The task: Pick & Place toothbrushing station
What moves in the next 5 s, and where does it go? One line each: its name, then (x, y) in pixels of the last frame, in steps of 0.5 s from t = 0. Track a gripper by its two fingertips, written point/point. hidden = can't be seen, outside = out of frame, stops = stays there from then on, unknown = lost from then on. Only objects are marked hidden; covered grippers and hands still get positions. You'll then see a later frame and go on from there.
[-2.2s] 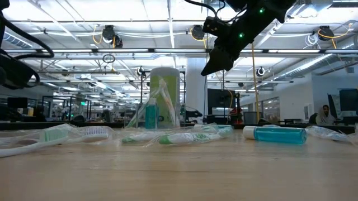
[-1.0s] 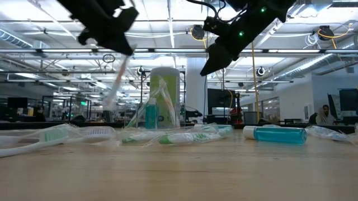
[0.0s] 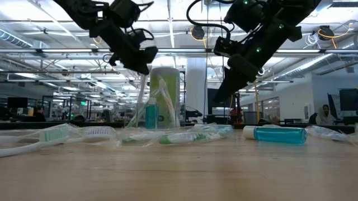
wrapped orange toothbrush: (140, 95) (138, 99) stops
small blue mouthwash bottle: (214, 130) (214, 130) (214, 130) (214, 130) (211, 124) (205, 110) (198, 95) (193, 81) (190, 71) (189, 69) (182, 71)
robot's left gripper: (147, 73)/(149, 73) (143, 83)/(145, 83) (138, 87)/(143, 88) (138, 62)/(146, 62) (146, 58)/(152, 55) (146, 58)/(152, 54) (152, 56)/(155, 49) (173, 60)/(181, 48) (172, 72)/(181, 59) (176, 68)/(183, 57) (177, 65)/(182, 58)
robot's right gripper: (216, 99)/(218, 99) (217, 100)/(218, 99) (217, 100)/(217, 98) (216, 114)/(218, 111) (213, 132)/(216, 128) (214, 136)/(216, 135) (202, 122)/(202, 120) (188, 77)/(186, 74) (185, 71)/(185, 68) stops

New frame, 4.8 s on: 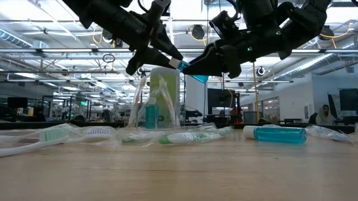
small blue mouthwash bottle: (189, 70) (172, 72) (155, 73) (146, 75) (149, 93) (151, 105) (153, 108) (155, 110) (157, 112) stops
robot's left gripper: (177, 65)/(181, 59) (177, 65)/(181, 59) (153, 67)/(157, 63) (140, 66)/(143, 64) (145, 85)/(148, 85) (147, 93)/(150, 93) (151, 91)/(156, 90) (153, 90)/(158, 89) (146, 75)/(149, 71) (147, 72)/(148, 69) (151, 70)/(153, 66)
robot's right gripper: (185, 71)/(185, 68) (185, 71)/(185, 68) (187, 76)/(189, 72) (187, 78)/(190, 72) (189, 81)/(191, 77) (189, 83)/(192, 78) (189, 83)/(192, 78) (190, 83)/(192, 78) (194, 92)/(193, 90) (242, 107)/(245, 103) (270, 120)/(278, 116)

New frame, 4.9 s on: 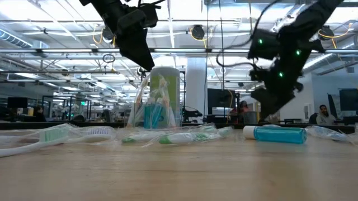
wrapped orange toothbrush: (138, 100) (138, 100) (138, 100) (138, 100) (138, 100) (138, 100) (139, 100) (150, 101) stops
small blue mouthwash bottle: (157, 113) (157, 113) (157, 113) (157, 113) (157, 113) (157, 113) (159, 113) (176, 113) (181, 113) stops
wrapped blue toothbrush: (286, 128) (286, 128) (268, 116) (237, 58) (202, 41) (169, 63) (168, 82) (186, 87) (197, 98) (200, 105) (202, 108)
clear plastic organizer: (156, 116) (156, 116) (156, 116) (156, 116) (156, 116) (156, 116) (157, 116) (174, 115) (179, 115) stops
small blue mouthwash bottle: (150, 114) (150, 114) (150, 114) (150, 114) (150, 114) (150, 114) (151, 114) (168, 113) (172, 113) stops
wrapped green toothbrush: (145, 106) (145, 106) (145, 106) (145, 106) (145, 106) (145, 106) (146, 106) (161, 104) (166, 104) stops
wrapped orange toothbrush: (168, 102) (168, 102) (168, 102) (168, 102) (168, 102) (168, 102) (169, 102) (185, 101) (190, 101) stops
robot's left gripper: (151, 70)/(153, 66) (151, 70)/(153, 67) (150, 70)/(152, 66) (139, 49)/(142, 43) (131, 39)/(134, 36) (130, 42)/(134, 38) (128, 45)/(131, 42) (124, 44)/(129, 41) (124, 44)/(129, 40) (125, 47)/(131, 43) (130, 48)/(136, 45)
robot's right gripper: (265, 115)/(272, 110) (275, 130)/(283, 128) (249, 115)/(249, 115) (223, 30)/(223, 30) (183, 18)/(183, 18) (158, 43)/(159, 43) (158, 68)/(159, 68) (181, 72)/(181, 72) (194, 78)/(198, 79) (196, 84)/(202, 84) (208, 73)/(213, 73)

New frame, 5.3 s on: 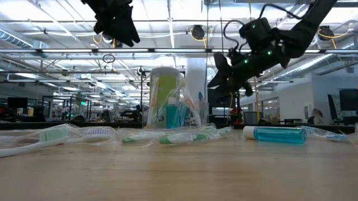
wrapped blue toothbrush: (202, 108) (202, 108) (202, 109) (203, 116) (206, 124) (206, 126) (207, 126) (209, 121) (210, 104) (201, 47) (200, 7)
green wipes canister: (164, 98) (164, 98) (164, 98) (164, 98) (164, 98) (164, 98) (164, 98) (160, 98) (156, 98) stops
robot's left gripper: (134, 46)/(140, 42) (137, 43)/(143, 39) (144, 36)/(149, 32) (145, 35)/(150, 31) (144, 37)/(148, 33) (143, 38)/(148, 33) (143, 38)/(147, 34) (143, 39)/(147, 34) (140, 40)/(145, 35) (148, 34)/(153, 28) (183, 25)/(189, 19)
robot's right gripper: (209, 86)/(214, 90) (211, 100)/(216, 106) (205, 108)/(211, 115) (196, 107)/(200, 115) (201, 95)/(205, 100) (219, 114)/(223, 116) (212, 126)/(216, 127) (219, 133)/(219, 133) (230, 103)/(230, 103) (221, 40)/(221, 40) (222, 4)/(222, 4)

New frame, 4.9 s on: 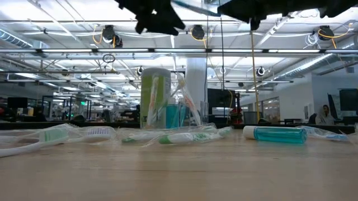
wrapped blue toothbrush: (196, 8) (215, 3) (215, 8) (202, 20) (194, 41) (190, 67) (186, 94) (184, 92) stops
robot's left gripper: (178, 33)/(184, 26) outside outside outside (180, 18)/(180, 18) (191, 60)/(192, 59) (194, 75)/(195, 74) (187, 76)/(193, 73) (156, 39)/(160, 34) (114, 62)/(113, 56) (89, 102)/(81, 93)
robot's right gripper: (219, 9)/(219, 9) outside (233, 1)/(233, 1) (232, 12)/(232, 13) (235, 35)/(238, 35) (235, 37)/(239, 37) (235, 37)/(239, 37) stops

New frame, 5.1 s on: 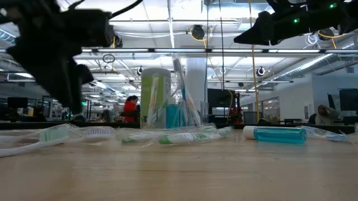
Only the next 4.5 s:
wrapped purple toothbrush: (53, 137) (53, 137) (101, 85) (143, 54) (161, 66) (160, 84) (156, 94) (158, 96) (159, 98) (160, 99)
robot's left gripper: (78, 112)/(68, 105) (62, 151)/(51, 153) (106, 100)/(106, 100) (167, 18)/(167, 18) (170, 56)/(170, 56) (170, 83)/(170, 83) (158, 73)/(159, 73) (158, 85)/(163, 86) (145, 61)/(156, 63) (161, 35)/(166, 31)
robot's right gripper: (235, 39)/(239, 39) (235, 37)/(239, 38) (235, 37)/(239, 38) (235, 38)/(239, 38) (235, 38)/(239, 38) (235, 40)/(239, 41) (235, 41)/(239, 41) (235, 41)/(239, 42) (233, 45)/(235, 48) (216, 61)/(216, 65)

